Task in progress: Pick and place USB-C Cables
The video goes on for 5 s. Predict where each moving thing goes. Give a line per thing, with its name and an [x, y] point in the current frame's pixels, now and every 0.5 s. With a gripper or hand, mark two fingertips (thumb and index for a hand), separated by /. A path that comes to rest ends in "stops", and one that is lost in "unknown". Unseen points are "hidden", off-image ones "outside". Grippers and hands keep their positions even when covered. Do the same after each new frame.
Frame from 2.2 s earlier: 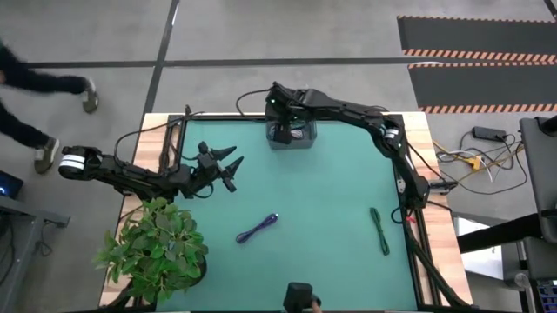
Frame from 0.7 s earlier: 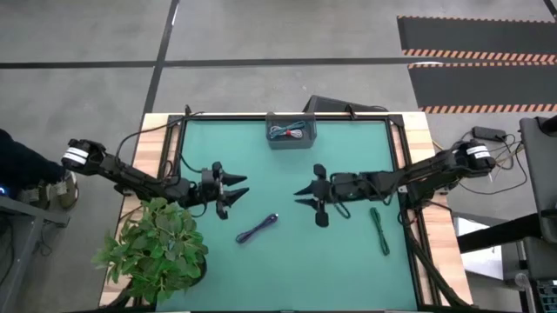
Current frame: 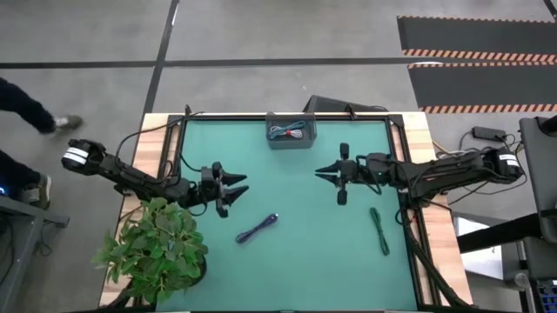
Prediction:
left gripper: [247, 177]/[249, 187] [249, 180]/[251, 191] [253, 183]/[256, 194] [258, 185]/[261, 196] [260, 191]/[264, 202] [258, 203]/[262, 214] [252, 213]/[257, 225] [249, 219]/[256, 231] [250, 222]/[256, 233] [251, 224]/[255, 232] [256, 221]/[257, 225]

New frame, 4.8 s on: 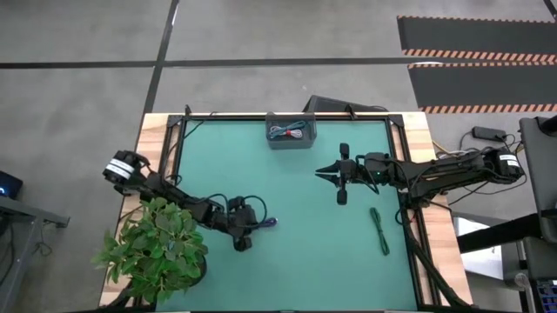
purple bundled cable: [256, 227] [259, 218] [265, 211] [266, 212] [262, 194] [262, 188] [262, 185] [270, 184] [288, 182] [307, 181] [309, 158]
left gripper: [252, 224]/[254, 230] [260, 216]/[261, 219] [268, 209]/[268, 212] [271, 210]/[271, 213] [269, 190]/[269, 194] [269, 185]/[269, 188] [270, 181]/[270, 185] [268, 180]/[269, 185] [265, 177]/[266, 187] [261, 175]/[263, 190] [247, 158]/[250, 171]
right gripper: [314, 170]/[314, 175] [315, 172]/[315, 176] [308, 180]/[308, 183] [292, 189]/[292, 194] [272, 177]/[276, 194] [268, 180]/[271, 197] [265, 181]/[267, 194] [267, 181]/[268, 185] [276, 179]/[277, 183] [285, 177]/[286, 181] [294, 156]/[294, 160]

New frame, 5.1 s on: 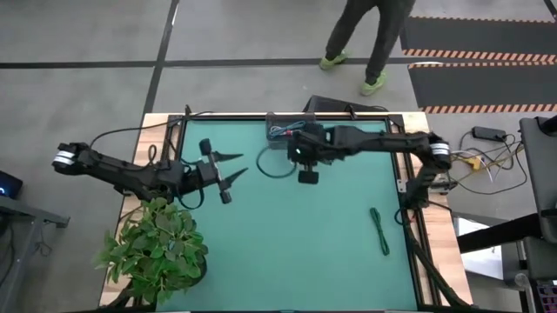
purple bundled cable: [310, 153] [302, 139] [295, 133] [291, 132] stops
right gripper: [296, 151]/[296, 156] [291, 136]/[291, 141] [287, 130]/[287, 135] stops
human hand: outside outside outside outside [308, 311]/[306, 302] [308, 311]/[305, 298] [309, 310]/[305, 294] stops

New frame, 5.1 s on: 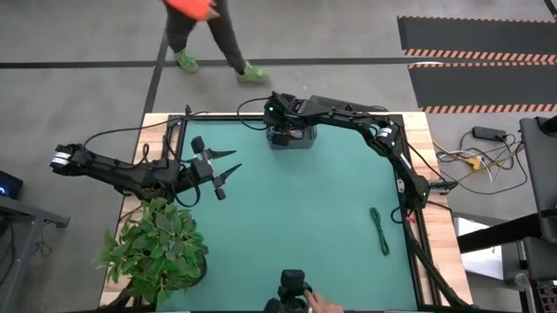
right gripper: [285, 127]/[284, 135] [285, 126]/[283, 134] [285, 125]/[282, 134] [280, 145]/[277, 154] [308, 175]/[305, 186] [342, 183]/[342, 195] [365, 190]/[369, 202] [368, 204]/[377, 214] [366, 216]/[380, 221] [366, 221]/[376, 223] [366, 225]/[372, 224]

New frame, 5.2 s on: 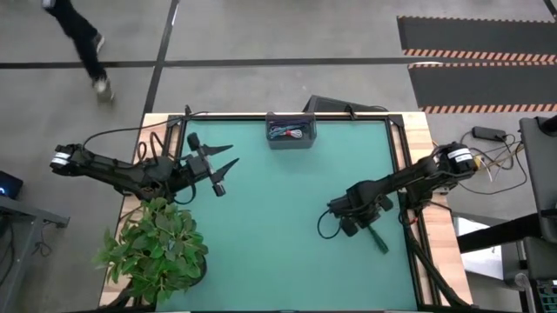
green bundled cable: [372, 232] [346, 217] [319, 177] [306, 151] [295, 135] [290, 132] stops
right gripper: [366, 227]/[371, 225] [339, 212]/[344, 210] [312, 175]/[315, 177] [300, 149]/[302, 152] [291, 132]/[292, 136] stops

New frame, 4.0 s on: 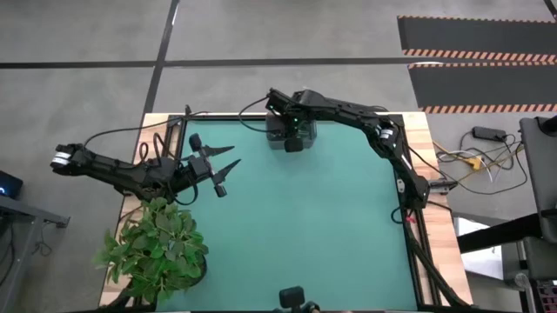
left gripper: [235, 146]/[241, 159] [235, 146]/[241, 159] [235, 146]/[241, 159] [235, 146]/[241, 159] [235, 146]/[241, 159] [235, 146]/[241, 159] [235, 146]/[241, 159] [235, 146]/[241, 159] [233, 147]/[239, 160] [226, 153]/[231, 164] [215, 164]/[217, 172]
right gripper: [288, 126]/[289, 133] [289, 127]/[290, 134] [289, 128]/[290, 135] [290, 129]/[291, 136] [290, 129]/[291, 136] [289, 129]/[290, 136] [289, 129]/[290, 136] [289, 129]/[290, 136] [289, 130]/[289, 138] [295, 139]/[294, 147] [311, 150]/[310, 159]

